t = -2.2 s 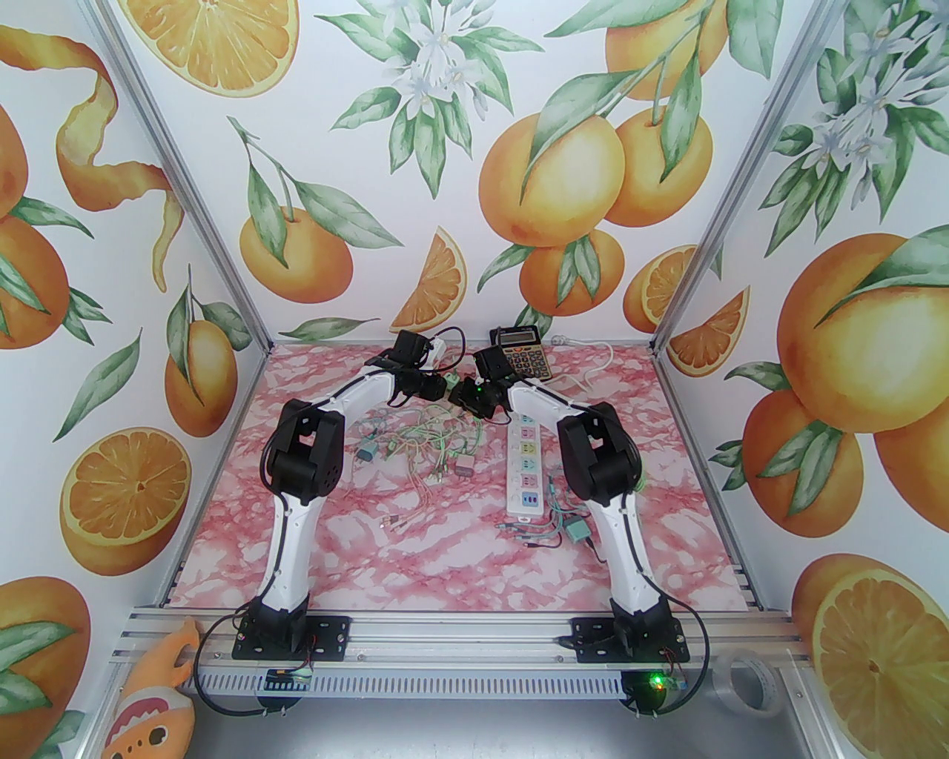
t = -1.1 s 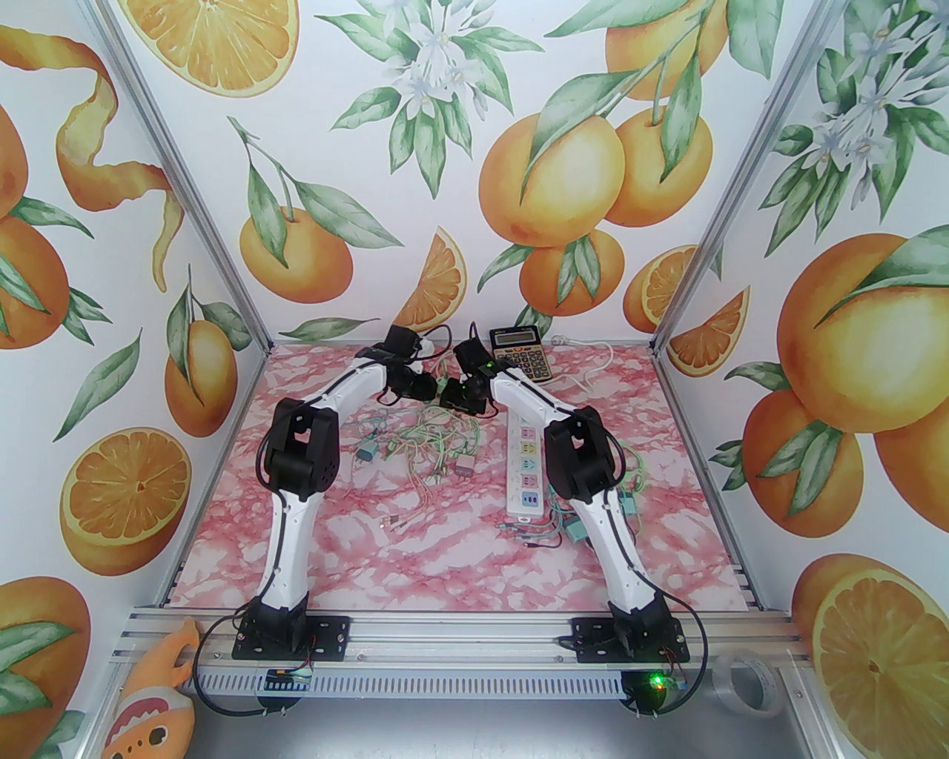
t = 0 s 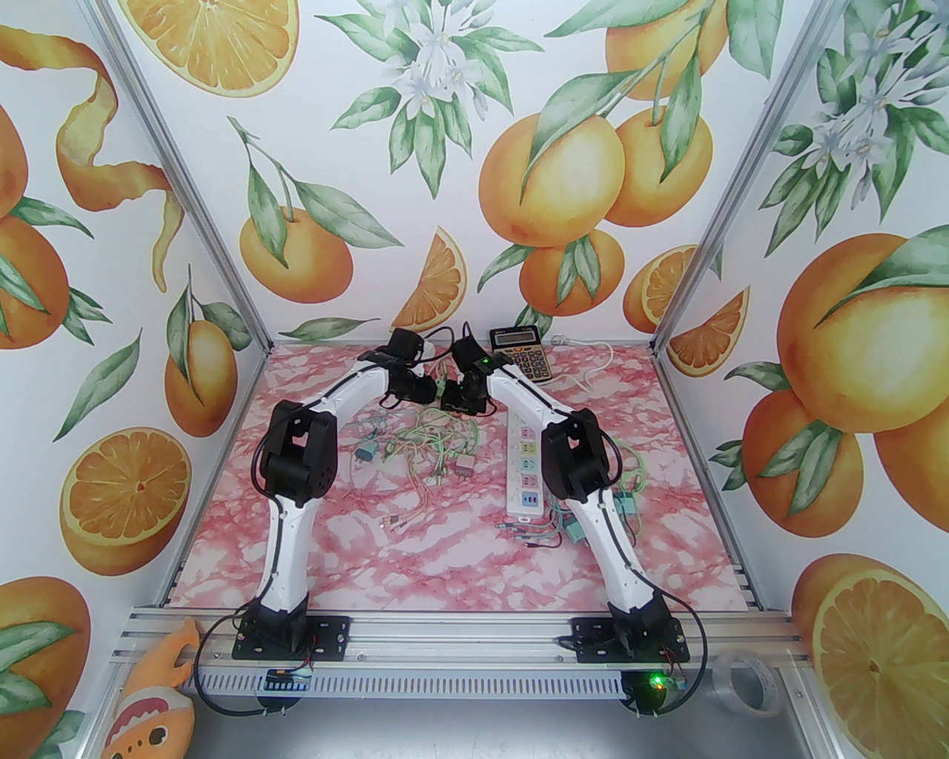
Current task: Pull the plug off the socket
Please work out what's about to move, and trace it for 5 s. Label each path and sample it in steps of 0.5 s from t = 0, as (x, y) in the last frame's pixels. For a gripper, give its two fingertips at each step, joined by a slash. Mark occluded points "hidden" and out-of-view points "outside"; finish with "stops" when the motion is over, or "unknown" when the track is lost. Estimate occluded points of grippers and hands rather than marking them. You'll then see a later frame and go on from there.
green plug: (436, 393) (433, 393) (429, 393) (428, 393) (427, 394) (427, 394) hidden hidden (387, 396) (392, 399) (392, 402)
left gripper: (434, 399)/(437, 387) (431, 399)/(434, 387) (428, 399)/(431, 387) (427, 399)/(430, 387) (427, 400)/(431, 388) (429, 401)/(433, 389) (432, 403)/(437, 391) (395, 388)/(400, 376) (387, 392)/(391, 382) (388, 390)/(390, 377) (412, 398)/(416, 385)

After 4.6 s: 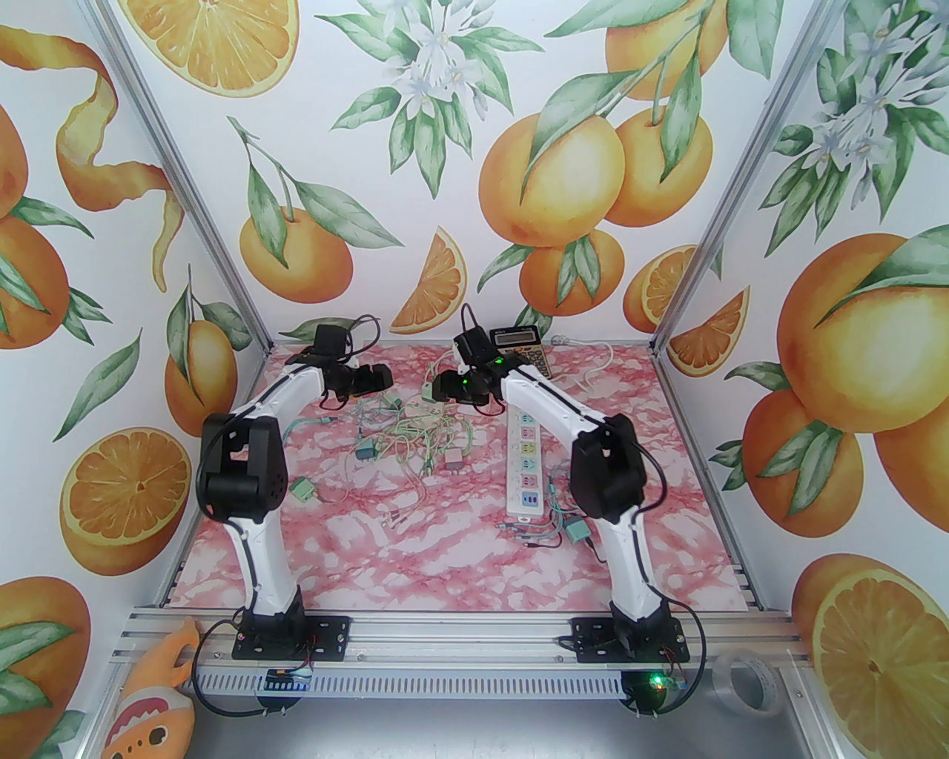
round pink socket: (423, 406) (433, 404) (440, 403) (440, 403) (440, 408) (444, 412) (447, 417) (445, 418) (441, 418) stops
pink plug: (454, 458) (454, 458) (454, 458) (454, 458) (454, 461) (458, 480) (463, 499) stops
tangled green and pink cables: (418, 443) (419, 442) (420, 442) (420, 442) (421, 445) (430, 457) (439, 469) stops
left gripper: (389, 388)/(390, 375) (418, 400)/(422, 388) (442, 403)/(448, 391) (439, 400)/(445, 388) (446, 402)/(452, 390) (450, 407)/(458, 398) (453, 412)/(463, 406) (450, 412)/(461, 407) (446, 411)/(458, 406) stops
right gripper: (433, 397)/(436, 384) (448, 401)/(451, 387) (460, 406)/(463, 393) (460, 408)/(463, 394) (463, 418)/(466, 405) (462, 430)/(466, 417) (461, 442)/(466, 429) (458, 435)/(464, 422) (454, 422)/(462, 410) (451, 413)/(460, 402) (450, 412)/(460, 401)

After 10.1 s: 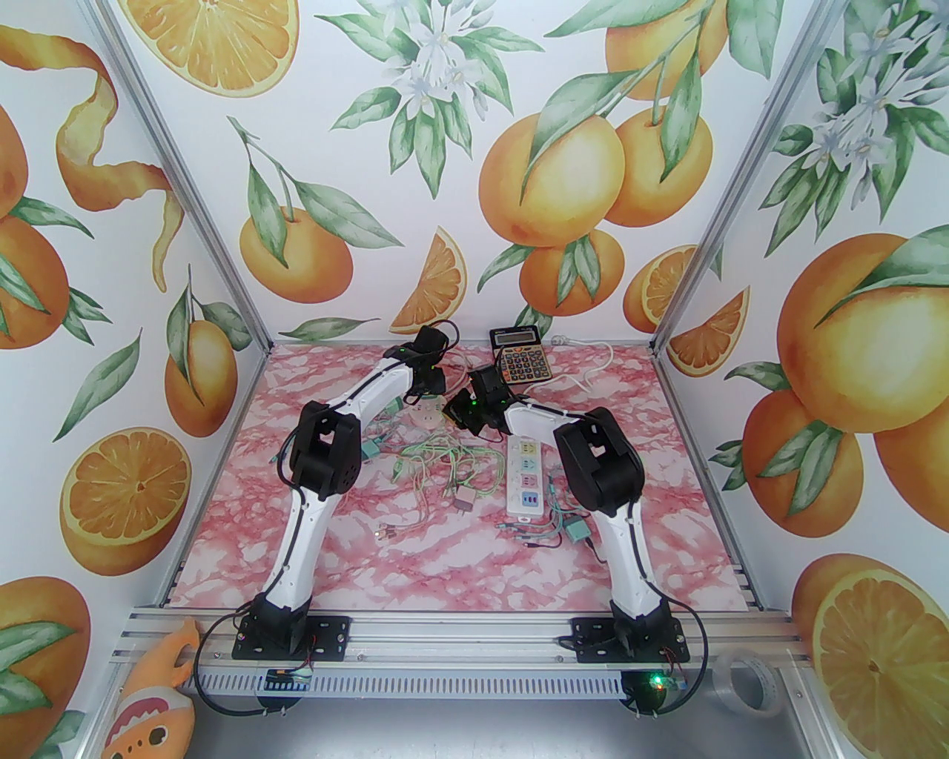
left gripper: (432, 396)/(443, 393) (435, 397)/(447, 393) (438, 398)/(450, 394) (442, 399)/(454, 394) (447, 395)/(455, 386) (440, 370)/(440, 356) (409, 381)/(403, 366) (402, 389)/(394, 374) (405, 397)/(398, 382) (412, 407)/(410, 392) (420, 418)/(421, 403)
right gripper: (443, 411)/(452, 400) (443, 411)/(452, 400) (443, 412)/(451, 400) (443, 412)/(451, 400) (442, 413)/(449, 402) (441, 401)/(445, 389) (424, 400)/(435, 395) stops

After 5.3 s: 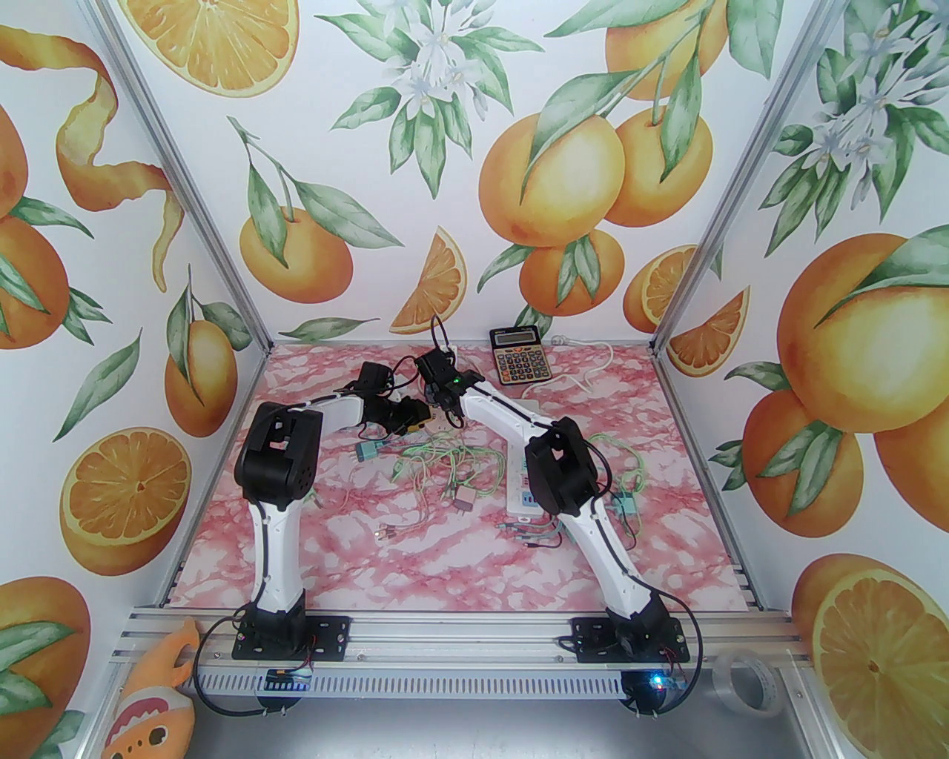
right gripper: (426, 402)/(439, 399) (429, 402)/(442, 399) (433, 402)/(445, 399) (429, 402)/(440, 399) (429, 400)/(441, 397) (432, 399)/(442, 394) (430, 393)/(436, 382) (431, 391)/(436, 381) (432, 390)/(436, 380) (429, 387)/(433, 376) (426, 384)/(431, 372)

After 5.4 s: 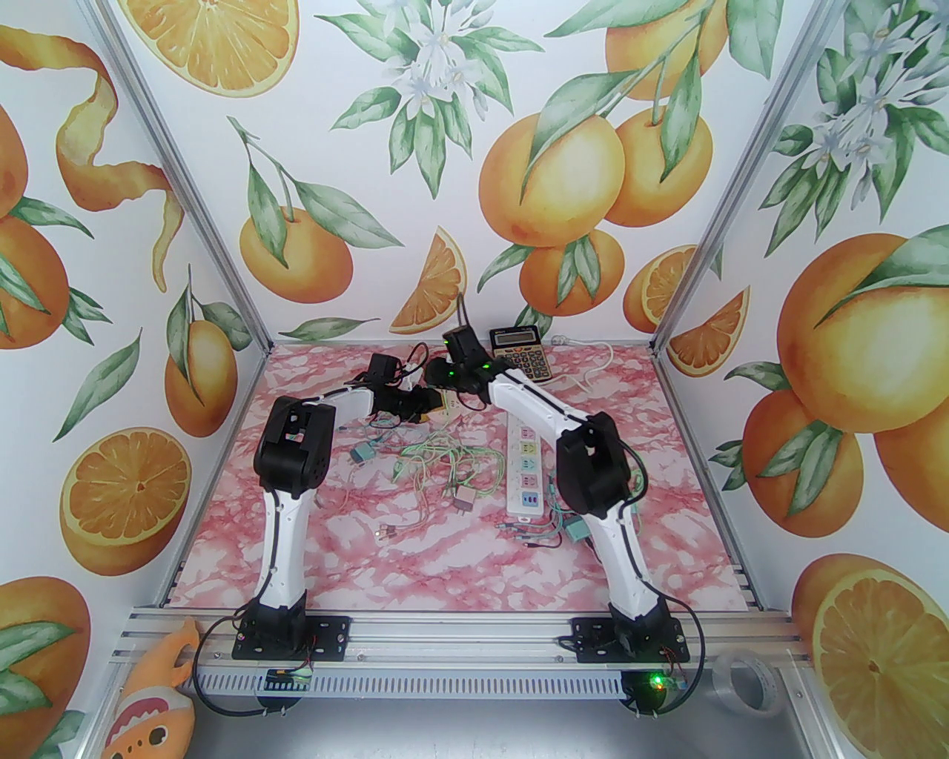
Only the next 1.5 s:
left gripper: (437, 411)/(440, 397) (414, 407)/(415, 393) (390, 403)/(390, 388) (371, 400)/(369, 384)
right gripper: (424, 381)/(429, 369) (454, 397)/(458, 384) (483, 414)/(487, 400) (507, 427)/(510, 412)

